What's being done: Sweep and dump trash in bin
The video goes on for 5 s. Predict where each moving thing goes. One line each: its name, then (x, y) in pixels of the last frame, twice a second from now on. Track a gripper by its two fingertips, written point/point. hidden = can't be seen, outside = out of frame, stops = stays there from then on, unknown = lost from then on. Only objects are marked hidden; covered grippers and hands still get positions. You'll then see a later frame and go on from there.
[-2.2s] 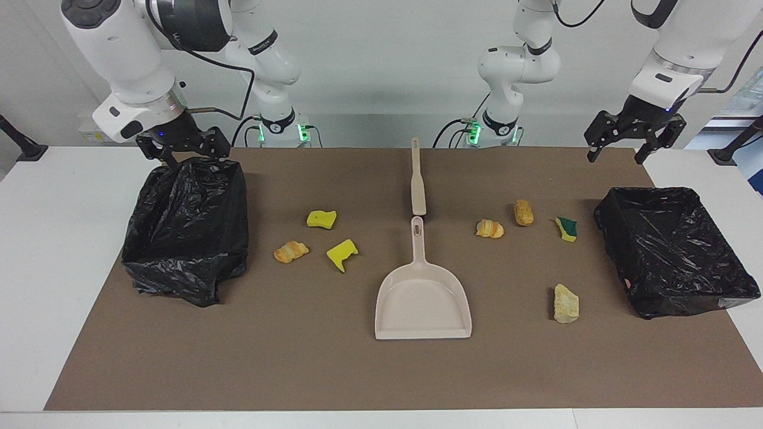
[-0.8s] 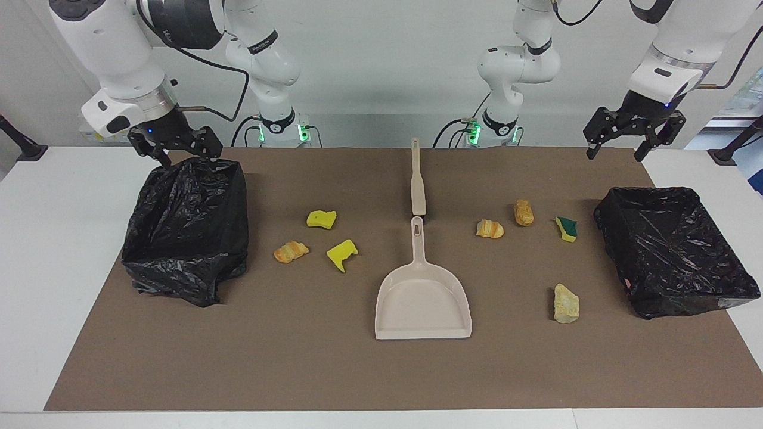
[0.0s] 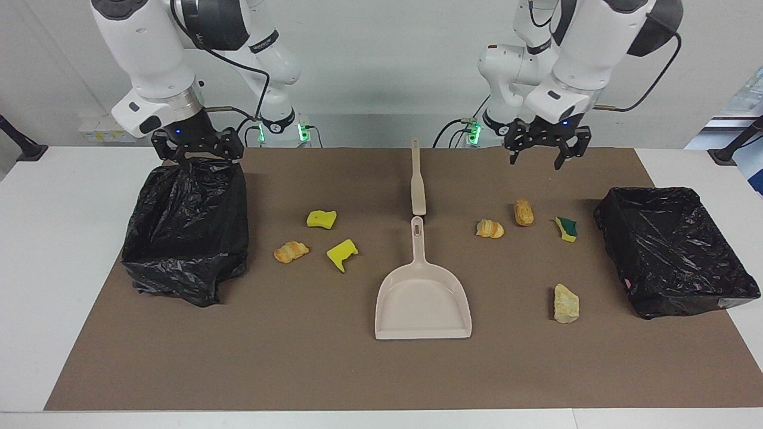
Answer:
beige dustpan: (422, 294) (422, 294) (422, 294) (422, 294) (422, 294) (422, 294) (422, 294) (422, 294) (422, 294) (421, 295) (404, 289)
beige hand brush: (417, 182) (417, 182) (417, 182) (417, 182) (418, 183) (430, 186) (470, 200) (506, 211) (551, 232) (594, 273) (603, 302)
small striped croissant: (490, 229) (490, 229) (490, 229) (490, 229) (490, 229) (490, 229) (492, 229) (516, 231) stops
robot's left gripper: (512, 162)/(553, 167) (452, 166)/(486, 169) (418, 170)/(449, 173) (402, 163)/(430, 166) (406, 162)/(420, 163) (424, 162)/(432, 162) (462, 172)/(471, 172) (496, 181)/(504, 181) (529, 186)/(538, 186) (589, 234)/(600, 235) (620, 286)/(632, 290)
robot's right gripper: (190, 171)/(233, 170) (216, 200)/(257, 195) (268, 223)/(307, 219) (301, 232)/(338, 230) (300, 233)/(337, 230) (300, 234)/(338, 232) (339, 235)/(375, 234) (395, 234)/(428, 235) (403, 244)/(429, 245) (410, 246)/(422, 246) (400, 244)/(412, 243)

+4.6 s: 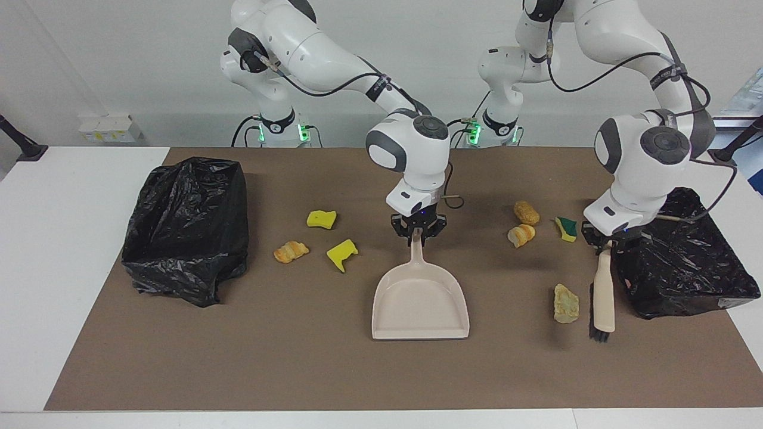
beige dustpan: (420, 296) (399, 287) (377, 278) (393, 260) (408, 246) (412, 244) (412, 244) (412, 244) (412, 244) (414, 244) (419, 245)
beige hand brush: (603, 290) (603, 307) (603, 325) (577, 288) (555, 253) (553, 231) (571, 217) (584, 204) (576, 197) (541, 201) (502, 212)
small striped croissant: (521, 235) (521, 235) (521, 235) (520, 234) (518, 232) (511, 228) (511, 228) (511, 228) (511, 228) (504, 231) (478, 244)
brown oval bread roll: (526, 212) (526, 212) (526, 212) (526, 212) (526, 212) (526, 212) (526, 212) (526, 212) (526, 212) (516, 215) (485, 226)
green and yellow sponge piece: (566, 229) (566, 229) (566, 229) (566, 229) (566, 229) (566, 229) (566, 229) (566, 229) (566, 229) (547, 237) (515, 254)
pale bread chunk: (566, 304) (566, 304) (566, 304) (546, 275) (527, 251) (516, 246) (516, 247) (516, 247) (516, 247) (513, 252) (502, 270)
robot's left gripper: (599, 252)/(611, 255) (627, 295)/(639, 300) (619, 295)/(630, 301) (588, 264)/(597, 270) (570, 222)/(578, 228) (563, 196)/(573, 200) (564, 183)/(574, 183) (566, 176)/(575, 173) (555, 171)/(562, 167) (515, 178)/(522, 174) (479, 191)/(487, 188)
robot's right gripper: (410, 245)/(421, 246) (383, 245)/(394, 243) (327, 237)/(336, 230) (347, 234)/(351, 225) (363, 240)/(364, 231) stops

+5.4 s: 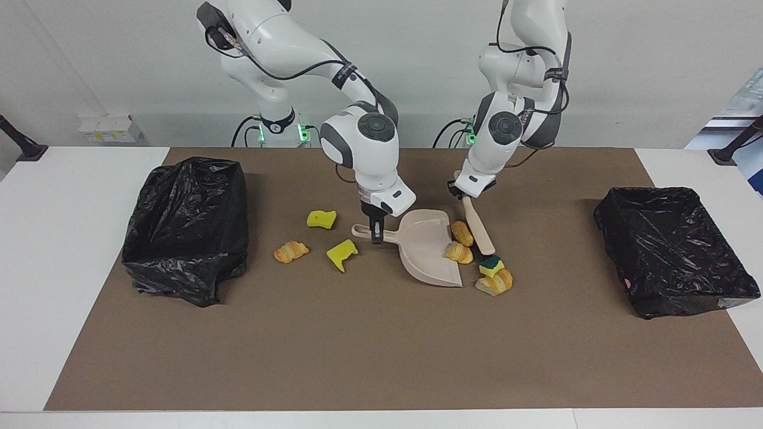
beige dustpan: (423, 245) (425, 245) (422, 247) (417, 249) (414, 247) (414, 245) (413, 246) (409, 248) stops
beige hand brush: (475, 220) (452, 223) (478, 234) (532, 257) (558, 272) (537, 269) (496, 250) (469, 236) (465, 234) (462, 231) (455, 220)
small striped croissant: (459, 253) (432, 260) (425, 262) (419, 263) (416, 261) (415, 259) (414, 259) (409, 262) (406, 264) stops
brown oval bread roll: (461, 234) (425, 234) (409, 236) (406, 236) (406, 233) (407, 231) (405, 232) (401, 234) (397, 237) stops
green and yellow sponge piece: (491, 266) (470, 270) (458, 272) (452, 274) (448, 275) (446, 274) (442, 274) (431, 274) (428, 275) (425, 275) (420, 274)
pale bread chunk: (495, 282) (494, 284) (494, 284) (494, 284) (494, 284) (487, 280) (465, 270) (445, 263) (441, 263) (438, 263) (432, 257)
robot's left gripper: (459, 198)/(466, 197) (433, 194)/(441, 194) (471, 202)/(480, 203) (534, 225)/(544, 227) (567, 245)/(576, 249) (546, 243)/(555, 247) (505, 217)/(513, 222) (481, 205)/(489, 210) (475, 203)/(483, 208) (476, 199)/(484, 204) (463, 191)/(471, 196)
robot's right gripper: (377, 244)/(376, 235) (377, 245)/(377, 236) (375, 247)/(374, 237) (369, 245)/(369, 236) (368, 235)/(369, 226) (368, 233)/(369, 224) (367, 233)/(369, 225) (362, 237)/(363, 229) (354, 243)/(356, 234) stops

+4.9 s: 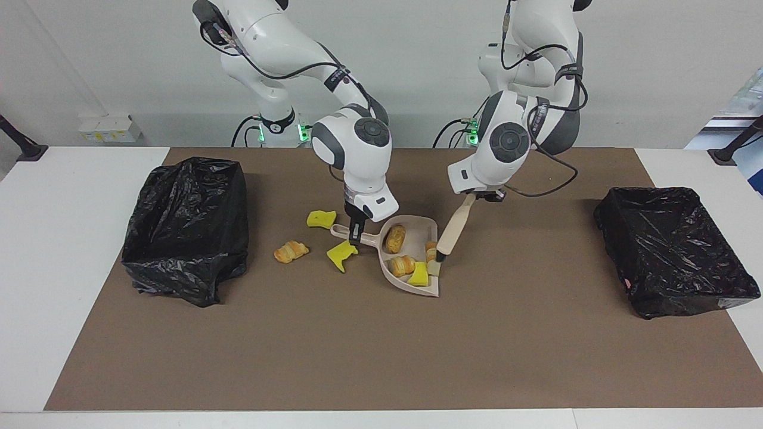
beige dustpan: (404, 251) (408, 255) (399, 258) (360, 262) (296, 254) (217, 216) (165, 199) (141, 192) (121, 186) (150, 196) (202, 213)
beige hand brush: (457, 223) (444, 203) (470, 190) (461, 187) (443, 180) (429, 171) (422, 169) stops
small striped croissant: (401, 266) (402, 268) (393, 272) (352, 276) (288, 271) (211, 234) (161, 215) (171, 216) (186, 215) hidden hidden
brown oval bread roll: (395, 238) (398, 242) (391, 245) (350, 246) (287, 240) (208, 203) (160, 187) (171, 188) (177, 196) hidden hidden
green and yellow sponge piece: (418, 274) (431, 272) (421, 274) (382, 277) (319, 269) (243, 230) (193, 215) (196, 220) (200, 223) hidden hidden
pale bread chunk: (433, 259) (425, 250) (416, 253) (378, 254) (313, 245) (235, 208) (186, 195) (191, 196) (195, 197) hidden hidden
robot's left gripper: (468, 193)/(476, 197) (452, 172)/(460, 175) (467, 153)/(477, 154) (453, 155)/(461, 155) (431, 151)/(439, 151) (419, 145)/(427, 145) (410, 147)/(417, 146) (409, 149)/(419, 148) (410, 161)/(439, 161) (452, 172)/(487, 175) (509, 153)/(548, 156)
robot's right gripper: (354, 245)/(356, 236) (357, 248)/(359, 239) (353, 251)/(355, 241) (301, 256)/(304, 245) (230, 258)/(234, 247) (148, 218)/(152, 206) (82, 190)/(87, 179) (77, 173)/(80, 163) (57, 164)/(60, 153) (55, 158)/(58, 147) (132, 187)/(139, 178)

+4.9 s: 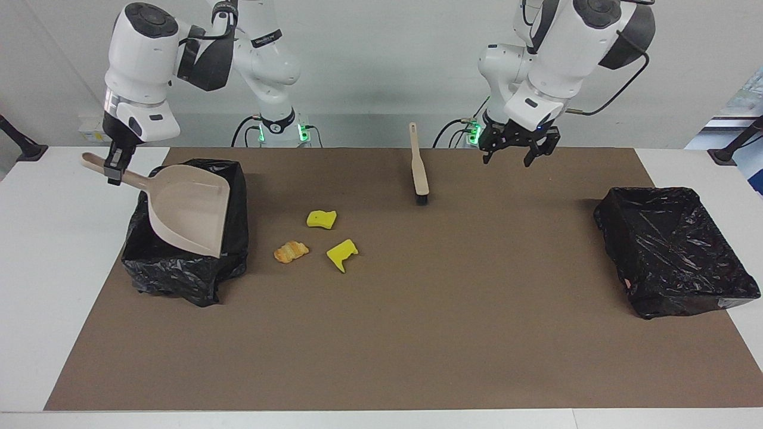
beige dustpan: (184, 206) (248, 230) (296, 252) (371, 265) (424, 280) (439, 284) stops
robot's left gripper: (489, 161)/(527, 163) (547, 138)/(590, 142) (549, 136)/(592, 142) (557, 136)/(600, 141) (563, 137)/(606, 141) (565, 137)/(608, 141) (565, 137)/(608, 141) (565, 137)/(608, 141) (565, 137)/(608, 141) (563, 137)/(606, 141) (521, 170)/(564, 176)
robot's right gripper: (115, 183)/(120, 173) (190, 190)/(200, 183) (265, 201)/(277, 197) (355, 213)/(367, 212) (418, 230)/(429, 230) (424, 234)/(445, 234) (415, 196)/(448, 196) (404, 150)/(433, 149) (399, 143)/(426, 142) (404, 143)/(426, 142) (407, 145)/(422, 144)

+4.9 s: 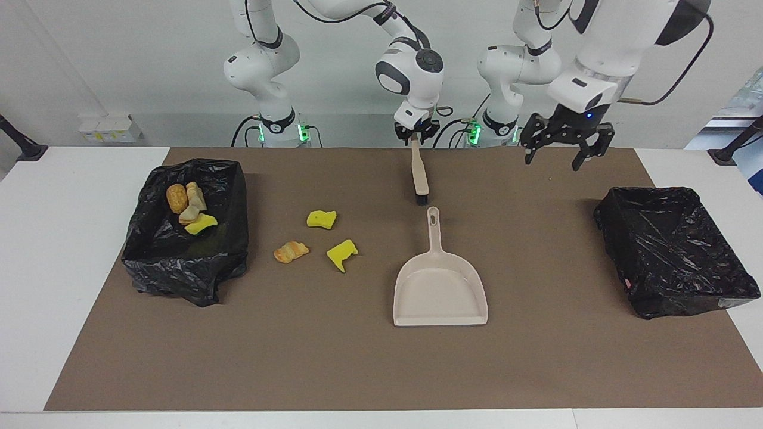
beige dustpan: (440, 284) (440, 284) (440, 284) (440, 284) (431, 287) (440, 281) (451, 272) (459, 255) (448, 239) (447, 233) (449, 231)
beige hand brush: (418, 169) (418, 169) (399, 174) (357, 184) (297, 216) (299, 223) (312, 222) (320, 214) (326, 212) (357, 217) (404, 215)
yellow sponge piece: (321, 219) (321, 219) (321, 219) (321, 219) (321, 219) (321, 219) (331, 216) (348, 210) (348, 210) (370, 208) (382, 206)
notched yellow sponge piece: (342, 254) (342, 254) (342, 254) (342, 254) (342, 254) (342, 254) (350, 253) (365, 250) (365, 250) (382, 256) (429, 253)
golden croissant piece: (291, 251) (291, 251) (291, 251) (291, 251) (291, 251) (301, 251) (324, 246) (356, 238) (356, 238) (379, 235) (440, 227)
robot's left gripper: (532, 160)/(576, 166) (454, 224)/(491, 231) (422, 233)/(455, 240) (426, 237)/(452, 243) (433, 239)/(444, 241) (447, 239)/(458, 244) (486, 235)/(494, 243) (499, 230)/(504, 239) (487, 217)/(491, 226) stops
robot's right gripper: (407, 144)/(422, 143) (408, 146)/(422, 145) (402, 150)/(409, 150) (360, 156)/(368, 158) (301, 185)/(309, 188) (280, 199)/(288, 199) (313, 195)/(322, 193) (311, 185)/(319, 183) (322, 181)/(330, 181) (350, 190)/(358, 189) (401, 189)/(409, 187)

